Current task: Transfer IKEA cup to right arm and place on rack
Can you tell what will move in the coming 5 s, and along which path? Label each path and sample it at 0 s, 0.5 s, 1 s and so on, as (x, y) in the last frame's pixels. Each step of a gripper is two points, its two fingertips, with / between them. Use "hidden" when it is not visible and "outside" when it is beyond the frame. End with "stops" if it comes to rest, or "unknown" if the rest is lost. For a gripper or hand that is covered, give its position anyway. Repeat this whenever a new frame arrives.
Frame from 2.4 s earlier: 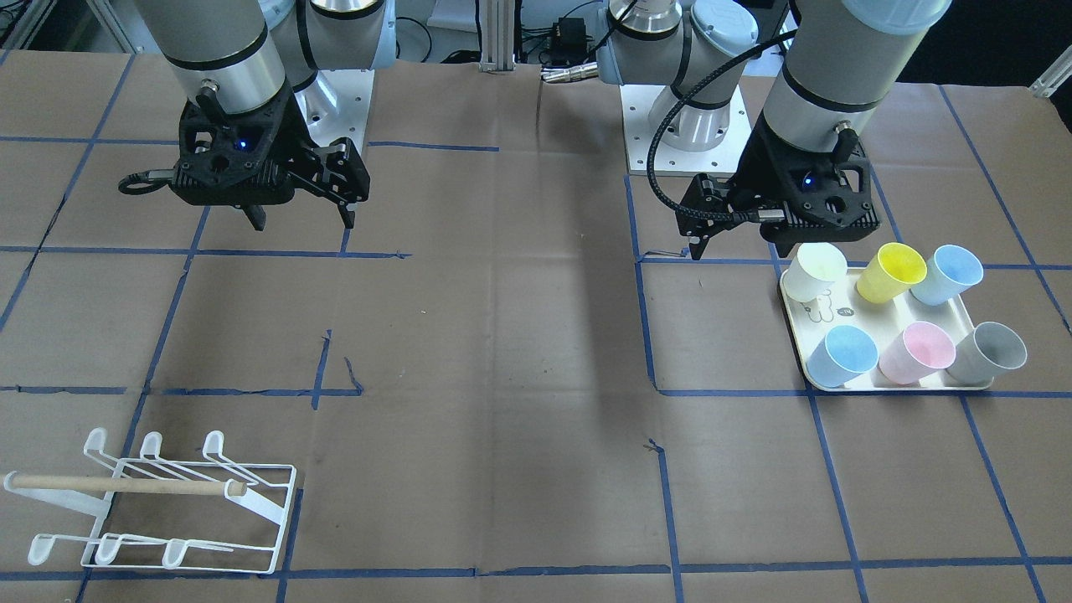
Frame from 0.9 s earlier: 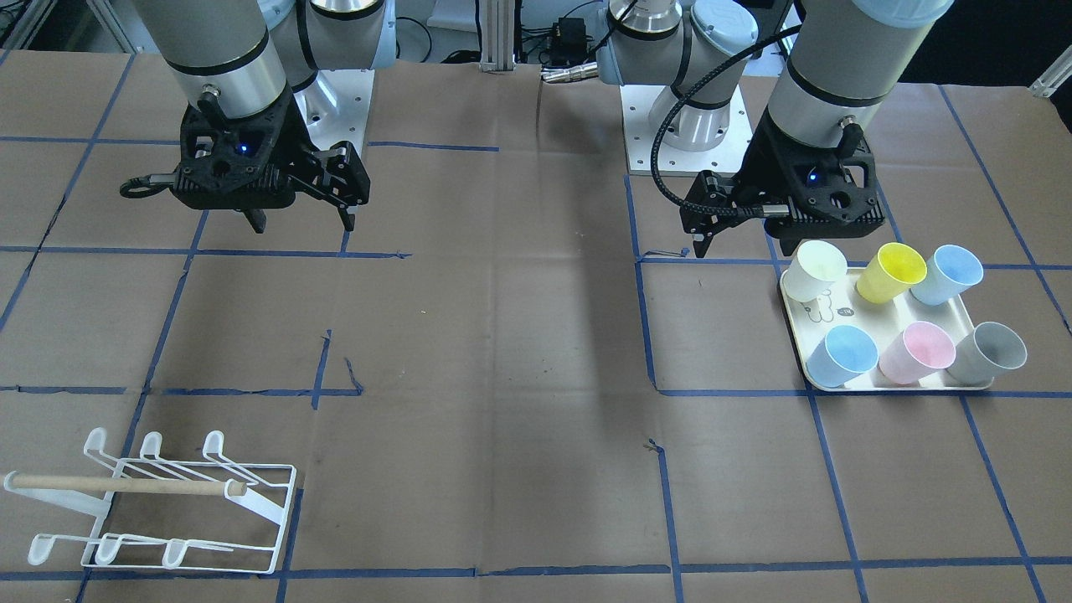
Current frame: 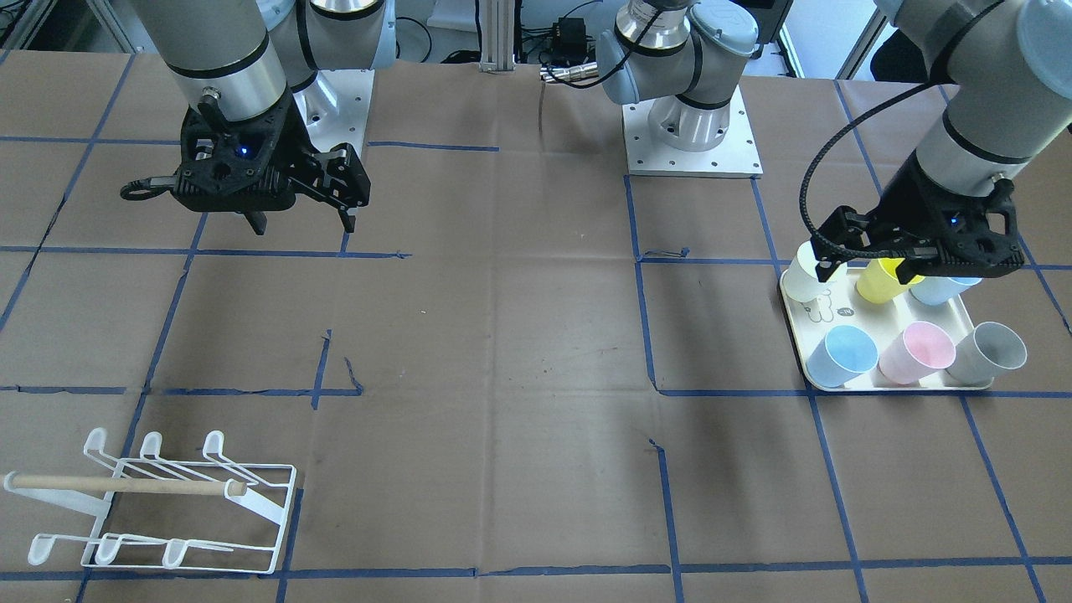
light blue cup: (841, 355) (841, 355) (841, 355) (841, 355) (841, 355) (860, 355) (897, 356) (922, 362) (856, 406) (767, 411) (670, 390)
robot's left gripper: (897, 279)/(824, 277) (911, 298)/(842, 295) (876, 340)/(814, 337) (852, 350)/(793, 348) (846, 346)/(790, 344) (842, 345)/(818, 345) (859, 343)/(857, 343) (911, 339)/(909, 339) (864, 377)/(863, 376) (745, 385)/(743, 384) (656, 340)/(655, 338)
robot's right gripper: (349, 226)/(268, 227) (357, 245)/(277, 248) (417, 273)/(344, 291) (459, 279)/(400, 297) (460, 270)/(425, 287) (447, 220)/(431, 258) (445, 217)/(431, 261) (445, 219)/(432, 263) (431, 217)/(428, 259) (421, 222)/(421, 263) (414, 229)/(415, 268)

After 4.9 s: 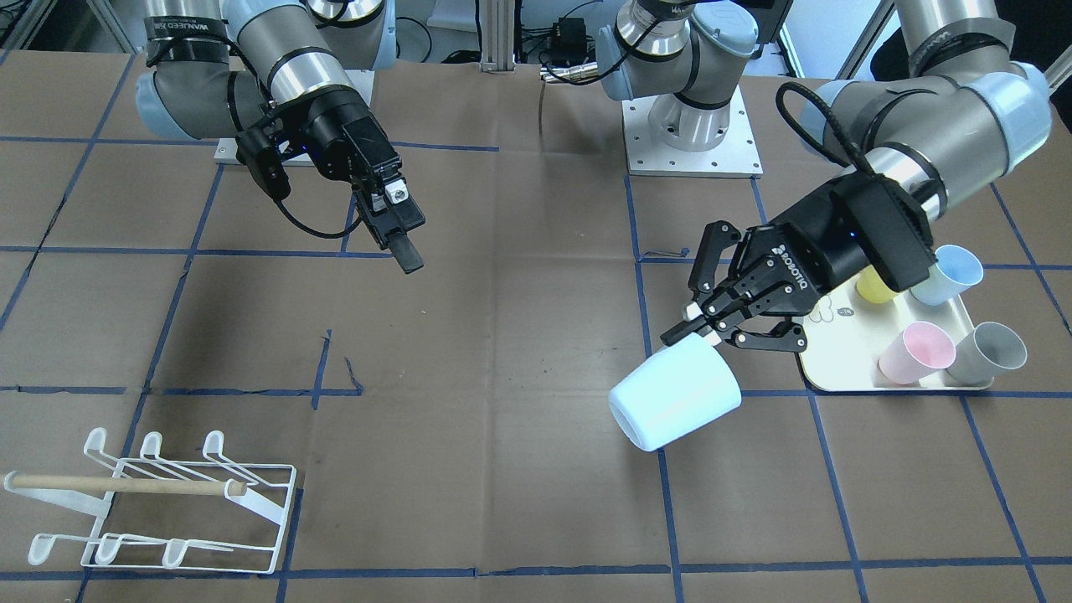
light blue cup: (675, 394) (627, 360) (579, 325) (531, 291) stops
robot's left gripper: (665, 347)/(664, 345) (580, 281)/(579, 279) (535, 256)/(533, 254) (531, 255)/(530, 254) (531, 256)/(529, 254) (531, 258)/(530, 256) (531, 258)/(530, 256) (531, 258)/(530, 256) (531, 258)/(530, 256) (531, 258)/(530, 256) (551, 284)/(529, 249)
robot's right gripper: (414, 228)/(416, 267) (411, 229)/(413, 268) (392, 239)/(397, 275) (412, 238)/(414, 271) (445, 238)/(448, 265) (484, 257)/(486, 279) (498, 279)/(499, 301) (507, 303)/(507, 322) (515, 315)/(513, 332) (523, 321)/(521, 333) (523, 321)/(521, 332)

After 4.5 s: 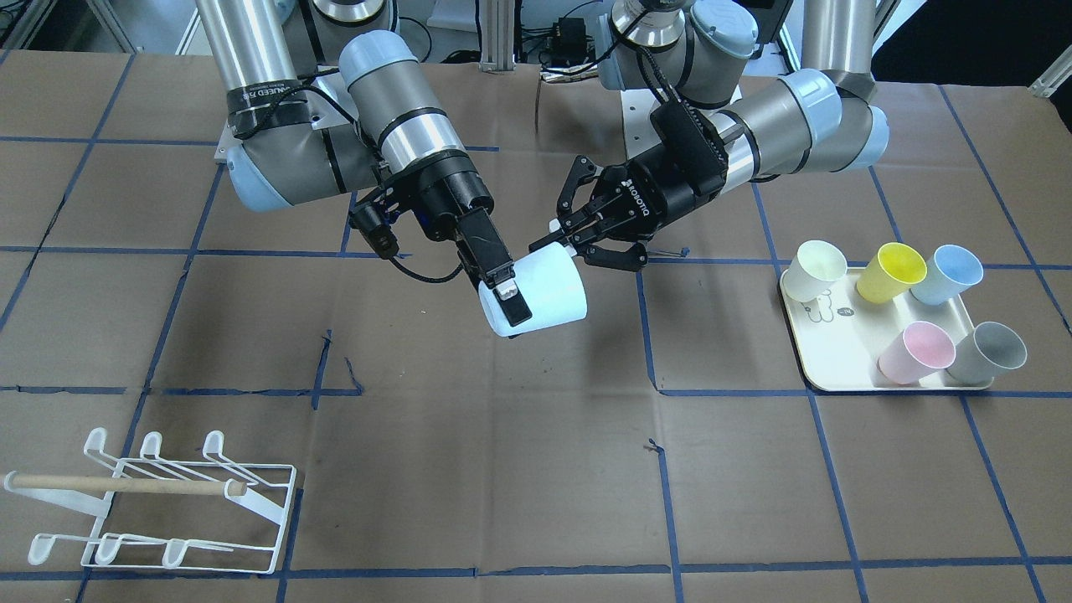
light blue cup: (534, 291) (534, 290) (519, 296) (441, 335) (351, 378) (254, 423) (196, 468) (164, 512) (132, 557) (161, 558) (193, 554)
robot's left gripper: (531, 258)/(530, 256) (551, 284)/(529, 250) (596, 300)/(546, 227) (671, 321)/(616, 258) (743, 392)/(677, 350) (758, 399)/(681, 393) (780, 287)/(702, 290) (809, 249)/(728, 245) (885, 213)/(814, 207) (867, 209)/(805, 203) (851, 234)/(792, 230)
robot's right gripper: (523, 321)/(521, 333) (523, 321)/(521, 332) (522, 324)/(520, 335) (444, 365)/(450, 373) (315, 409)/(317, 421) (218, 457)/(187, 466) (140, 543)/(81, 545) (110, 598)/(48, 595) (134, 601)/(73, 598) (171, 597)/(112, 596) (193, 582)/(108, 580)

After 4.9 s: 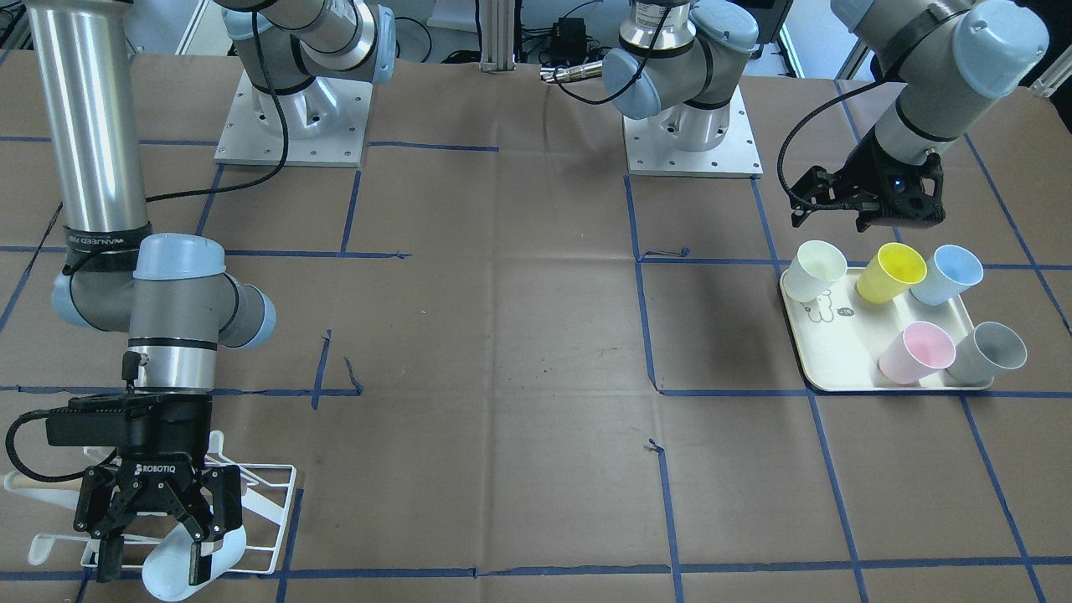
white cup: (814, 271) (814, 271) (814, 271) (814, 271) (855, 274) (903, 280) (930, 309) (844, 360) (744, 366) (629, 327) (559, 303)
robot's left gripper: (853, 230)/(794, 225) (837, 261)/(782, 259) (824, 263)/(774, 261) (813, 259)/(780, 259) (827, 265)/(826, 265) (879, 259)/(877, 259) (927, 294)/(925, 294) (853, 355)/(850, 353) (698, 325)/(696, 323) (579, 286)/(578, 284) (546, 271)/(544, 269)
robot's right gripper: (194, 582)/(110, 580) (163, 561)/(70, 562) (198, 474)/(121, 488) (278, 353)/(240, 390) (376, 281)/(363, 324) (411, 251)/(411, 290) (412, 257)/(413, 293) stops

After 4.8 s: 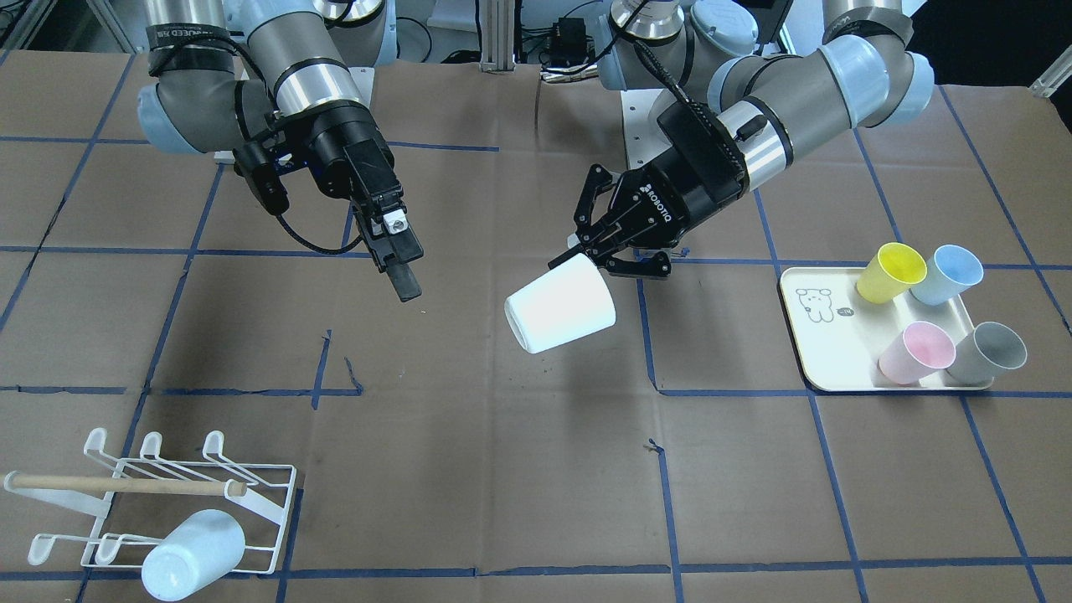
white cup: (561, 305) (555, 300) (549, 295) (543, 290) (543, 290) (543, 290) (542, 290) (542, 290) (541, 290) (499, 315) (350, 368)
robot's left gripper: (553, 275)/(551, 273) (538, 264)/(537, 261) (535, 260)/(534, 258) (535, 260)/(534, 258) (535, 260)/(534, 258) (535, 260)/(534, 258) (536, 260)/(534, 257) (537, 261)/(533, 255) (555, 279)/(525, 229) (614, 283)/(557, 216) (689, 295)/(620, 242)
robot's right gripper: (411, 260)/(413, 295) (410, 267)/(411, 298) (440, 282)/(439, 299) (482, 271)/(483, 283) (501, 278)/(498, 288) (529, 297)/(523, 304) (536, 302)/(529, 308) (540, 307)/(534, 311) (541, 306)/(535, 310) (503, 330)/(501, 333) (362, 385)/(356, 392)

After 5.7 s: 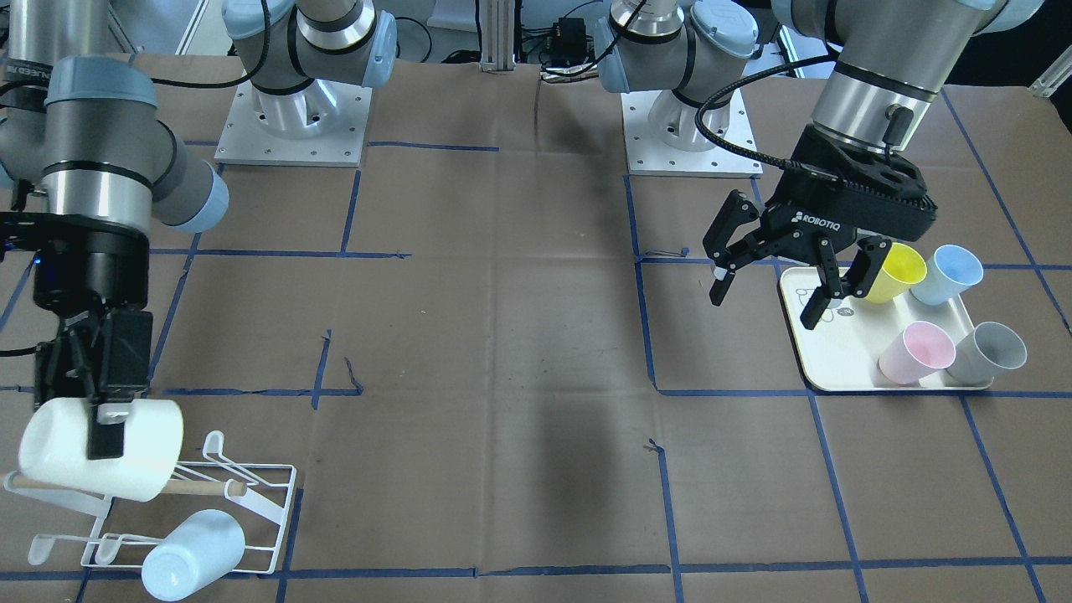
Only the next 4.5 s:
white cup: (101, 447) (70, 490) (40, 533) (26, 562) (52, 558) (72, 554) stops
robot's left gripper: (799, 327)/(716, 304) (816, 281)/(729, 270) (795, 258)/(714, 257) (784, 254)/(706, 257) (780, 256)/(703, 261) stops
robot's right gripper: (113, 455)/(79, 463) outside outside (18, 572)/outside (37, 560)/outside (16, 566)/outside (33, 532)/outside (130, 457)/(57, 450) (225, 338)/(142, 332) (280, 227)/(196, 223)

